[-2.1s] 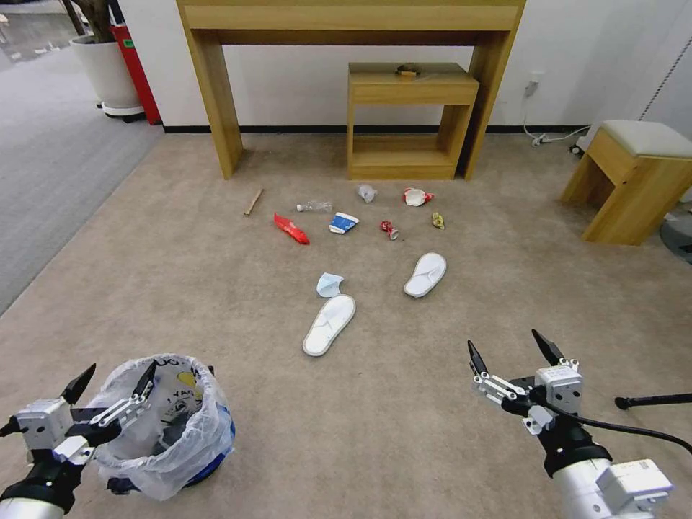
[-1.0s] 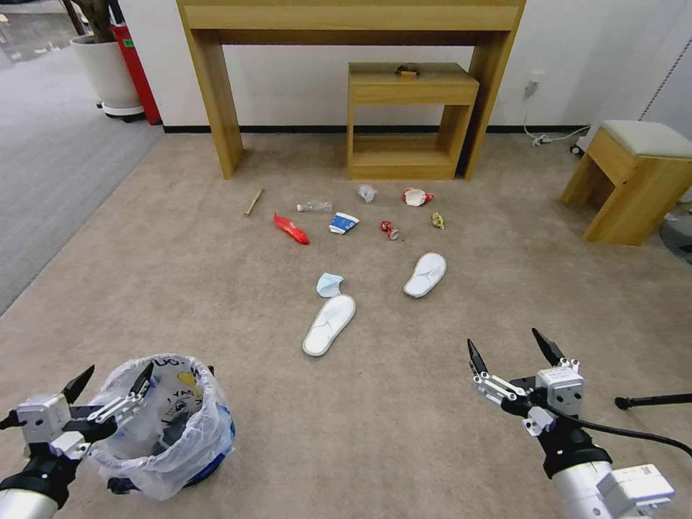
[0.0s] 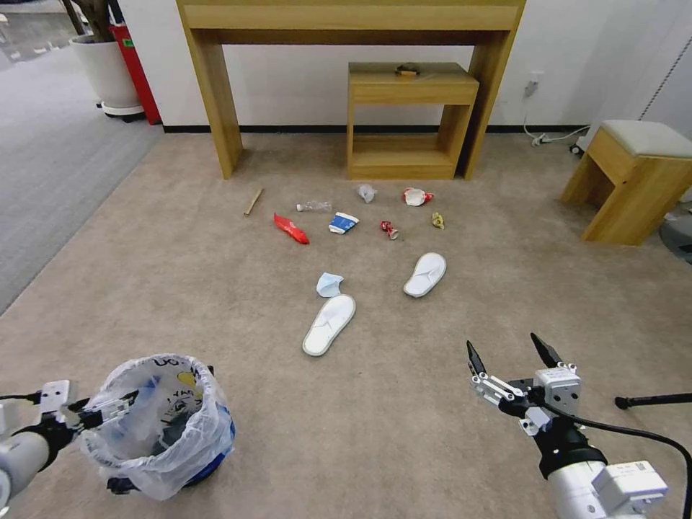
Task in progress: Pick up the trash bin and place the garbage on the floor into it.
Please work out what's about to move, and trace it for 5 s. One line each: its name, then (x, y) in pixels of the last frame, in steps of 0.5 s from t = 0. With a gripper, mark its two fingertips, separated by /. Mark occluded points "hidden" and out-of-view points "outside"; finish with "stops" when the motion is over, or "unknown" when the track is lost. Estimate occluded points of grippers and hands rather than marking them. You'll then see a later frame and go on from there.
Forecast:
trash bin with plastic liner: (162, 425) (162, 425) (163, 425) (164, 422) (162, 418) (188, 417) (201, 416) (205, 415) (200, 412) (190, 417) (185, 421)
white slipper: (329, 325) (329, 325) (329, 325) (329, 325) (329, 325) (329, 325) (347, 348) (367, 373) (382, 388) stops
light blue face mask: (329, 285) (329, 285) (329, 285) (329, 285) (329, 285) (329, 285) (344, 302) (363, 321) (375, 333) stops
white slipper: (425, 275) (425, 275) (425, 275) (425, 275) (425, 275) (425, 275) (445, 291) (468, 309) (484, 321) stops
red snack wrapper: (291, 229) (291, 229) (291, 229) (291, 229) (291, 229) (291, 229) (302, 241) (316, 255) (325, 263) stops
robot's left gripper: (89, 404)/(139, 395) (85, 408)/(134, 400) (104, 410)/(130, 406) (113, 409)/(113, 409) (101, 402)/(101, 402) (131, 409)/(131, 409) (144, 402)/(144, 401) (148, 404)/(148, 404) (141, 399)/(142, 399) (130, 406)/(131, 406) (125, 413)/(125, 413)
robot's right gripper: (533, 338)/(469, 345) (536, 335)/(472, 341) (537, 335)/(473, 340) (553, 331)/(485, 335) (571, 330)/(501, 329) (565, 318)/(496, 319) (567, 319)/(498, 319) (566, 318)/(497, 318) (523, 325)/(470, 324) (425, 342)/(389, 340) (401, 373)/(366, 372)

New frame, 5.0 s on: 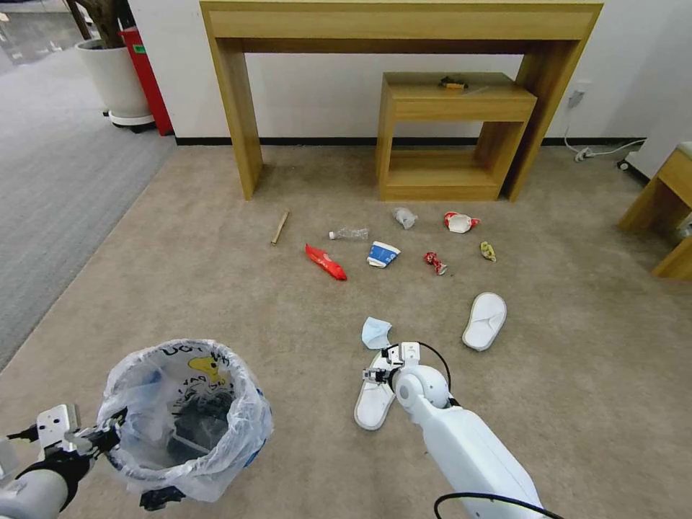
trash bin with plastic liner: (185, 421) (196, 422) (201, 422) (199, 422) (205, 421) (211, 419) (216, 418) (216, 414) (215, 417) stops
white slipper: (382, 388) (382, 388) (378, 388) (383, 378) (309, 374) (235, 370) (180, 371) (198, 390) (203, 399) (209, 407) (214, 415)
light blue face mask: (375, 333) (375, 333) (375, 333) (375, 333) (374, 333) (372, 334) (371, 334) (371, 334) (371, 340) (372, 346) (372, 353)
white slipper: (484, 321) (484, 321) (484, 321) (484, 321) (484, 321) (484, 321) (484, 321) (484, 321) (487, 327) (489, 333) (492, 338)
robot's left gripper: (125, 413)/(125, 413) (137, 412)/(138, 412) (143, 411)/(143, 411) (141, 410)/(141, 410) (137, 405)/(137, 405) (162, 402)/(162, 402) (160, 401)/(161, 401) (160, 399)/(161, 399) (160, 401)/(161, 401) (163, 404)/(163, 404) (157, 405)/(157, 405)
robot's right gripper: (401, 373)/(366, 372) (397, 376)/(367, 375) (389, 377)/(377, 377) (383, 369)/(383, 369) (344, 254)/(344, 254) (168, 282)/(168, 282) (179, 354)/(171, 364) (210, 315)/(175, 347) (279, 276)/(234, 304) (439, 303)/(398, 316) (440, 315)/(399, 324)

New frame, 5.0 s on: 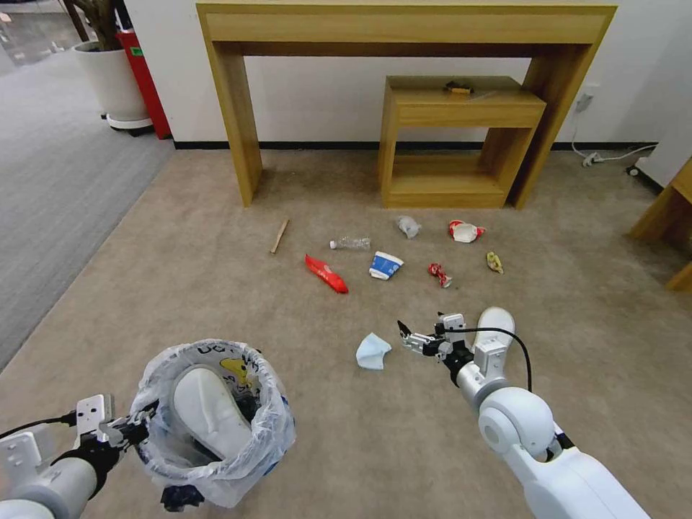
light blue face mask: (372, 353) (375, 381) (374, 379) (373, 378) (374, 376) (356, 337) (270, 307) (183, 361) (189, 401) (194, 438) (196, 449)
white slipper: (492, 338) (502, 365) (502, 365) (502, 365) (502, 365) (502, 365) (502, 365) (502, 365) (502, 365) (502, 365) (488, 365)
red snack wrapper: (327, 275) (324, 293) (324, 293) (324, 293) (324, 293) (324, 293) (324, 293) (324, 293) (324, 293) (324, 293) (314, 293)
robot's right gripper: (440, 315)/(399, 324) (426, 332)/(389, 338) (392, 369)/(358, 370) (387, 377)/(355, 375) (377, 372)/(363, 371) (369, 338)/(369, 338) (248, 263)/(248, 263) (184, 373)/(180, 378) (202, 368)/(175, 397) (216, 336)/(169, 376) (388, 290)/(349, 306)

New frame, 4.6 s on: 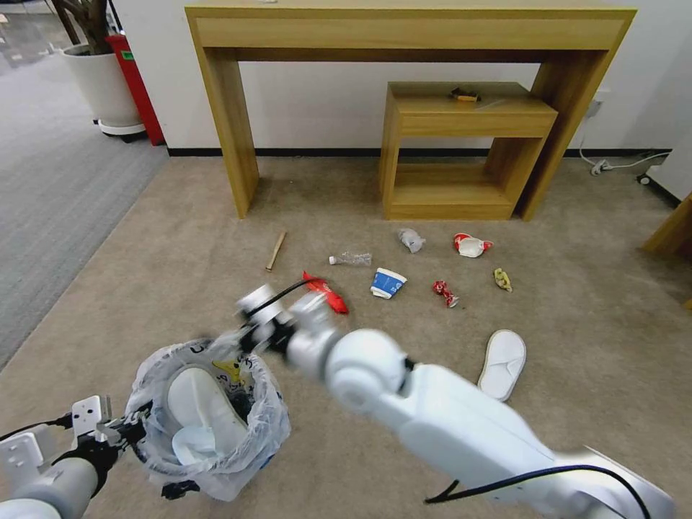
trash bin with plastic liner: (209, 420) (210, 423) (211, 427) (213, 427) (210, 427) (160, 439) (130, 451) (122, 454) (118, 459) (117, 465) (122, 461)
white slipper: (208, 413) (209, 416) (211, 420) (212, 420) (208, 420) (159, 434) (130, 447) (121, 451) (117, 456) (116, 462) (121, 457)
light blue face mask: (195, 445) (196, 450) (198, 455) (200, 455) (197, 456) (152, 471) (124, 485) (116, 490) (112, 496) (112, 503) (117, 497)
white slipper: (502, 365) (485, 365) (468, 365) (423, 366) (417, 379) (417, 382) (417, 382) (417, 379) (416, 377) (417, 372) (396, 317)
red snack wrapper: (324, 293) (311, 294) (297, 294) (257, 295) (248, 303) stops
robot's left gripper: (151, 405)/(151, 405) (150, 410)/(151, 410) (153, 412)/(153, 412) (153, 413)/(153, 413) (154, 412)/(154, 412) (105, 428)/(105, 428) (62, 455)/(62, 455) (56, 460)/(56, 460) (52, 469)/(52, 469) (51, 474)/(52, 474) (60, 469)/(60, 468)
robot's right gripper: (232, 313)/(185, 347) (411, 292)/(371, 306) (436, 297)/(396, 308) (437, 307)/(399, 316) (436, 314)/(397, 322) (453, 355)/(418, 352) (446, 371)/(413, 363) (434, 378)/(416, 374) (425, 376)/(424, 376) (427, 370)/(427, 370) (421, 313)/(421, 313)

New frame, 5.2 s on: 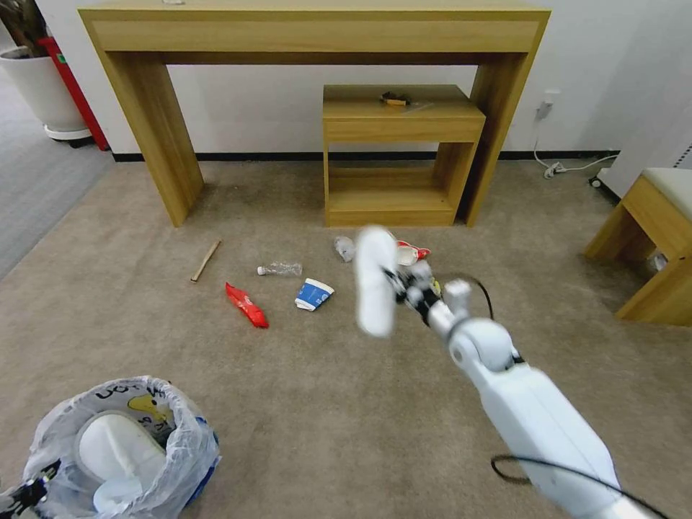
trash bin with plastic liner: (123, 461) (137, 453) (145, 447) (148, 444) (149, 440) (148, 438) (152, 434) (157, 431) (157, 432) (155, 440) (159, 442)
white slipper: (122, 456) (136, 446) (144, 442) (147, 438) (147, 435) (146, 432) (149, 429) (155, 426) (157, 424) (154, 427) (158, 430)
light blue face mask: (118, 496) (131, 484) (139, 479) (143, 474) (144, 470) (142, 468) (146, 464) (155, 461) (155, 462) (149, 470) (153, 473)
white slipper: (376, 281) (154, 314) (93, 383) (113, 400) (120, 398) (118, 397) (123, 393) (138, 394) (164, 417) (163, 423) (166, 426)
robot's left gripper: (59, 467)/(59, 467) (70, 457)/(71, 457) (85, 446)/(85, 446) (87, 442)/(88, 442) (89, 439)/(89, 439) (88, 437)/(88, 437) (93, 432)/(93, 432) (103, 426)/(103, 426) (101, 428)/(102, 428) (94, 433)/(94, 433) (99, 437)/(99, 437)
robot's right gripper: (391, 276)/(390, 276) (183, 248)/(183, 248) (75, 379)/(75, 380) (117, 368)/(103, 397) (147, 324)/(113, 380) (156, 368)/(119, 429) (162, 404)/(117, 458) (161, 411)/(109, 459) (146, 374)/(85, 422) (304, 266)/(262, 288) (407, 274)/(365, 285)

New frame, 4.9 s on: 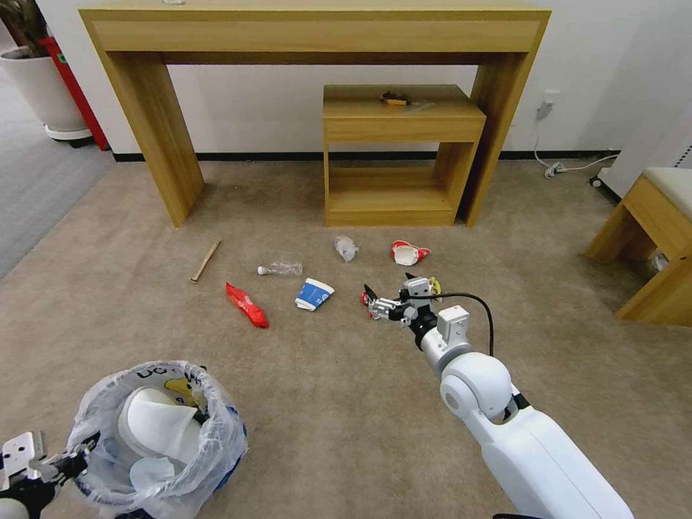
trash bin with plastic liner: (159, 442) (160, 440) (161, 438) (160, 437) (155, 436) (150, 435) (156, 431) (160, 429) (162, 428) (164, 426) (202, 404)
white slipper: (158, 430) (159, 428) (160, 426) (159, 426) (155, 423) (153, 419) (161, 415) (165, 412) (168, 410) (170, 408) (206, 389)
light blue face mask: (152, 474) (154, 471) (155, 469) (154, 469) (150, 465) (145, 462) (150, 458) (153, 455) (156, 454) (157, 451) (191, 428)
white slipper: (165, 426) (167, 424) (168, 421) (166, 421) (163, 418) (162, 416) (170, 412) (173, 409) (175, 408) (177, 405) (214, 388)
red snack wrapper: (248, 305) (270, 321) (299, 340) (356, 378) (389, 404) (397, 410) (397, 410) (394, 409) (395, 412) (386, 378) (271, 245)
robot's left gripper: (98, 437)/(98, 437) (99, 436)/(99, 436) (100, 431)/(101, 431) (101, 431)/(101, 431) (95, 429)/(95, 429) (90, 422)/(90, 422) (102, 412)/(102, 412) (107, 410)/(107, 410) (108, 408)/(108, 408) (111, 404)/(112, 404) (150, 382)/(150, 382)
robot's right gripper: (407, 275)/(365, 287) (394, 275)/(353, 285) (397, 276)/(357, 285) (396, 280)/(356, 289) (421, 319)/(385, 331) (425, 378)/(397, 397) (406, 397)/(383, 419) (391, 399)/(374, 414) (385, 401)/(378, 407) (373, 352)/(372, 353) (268, 230)/(267, 230)

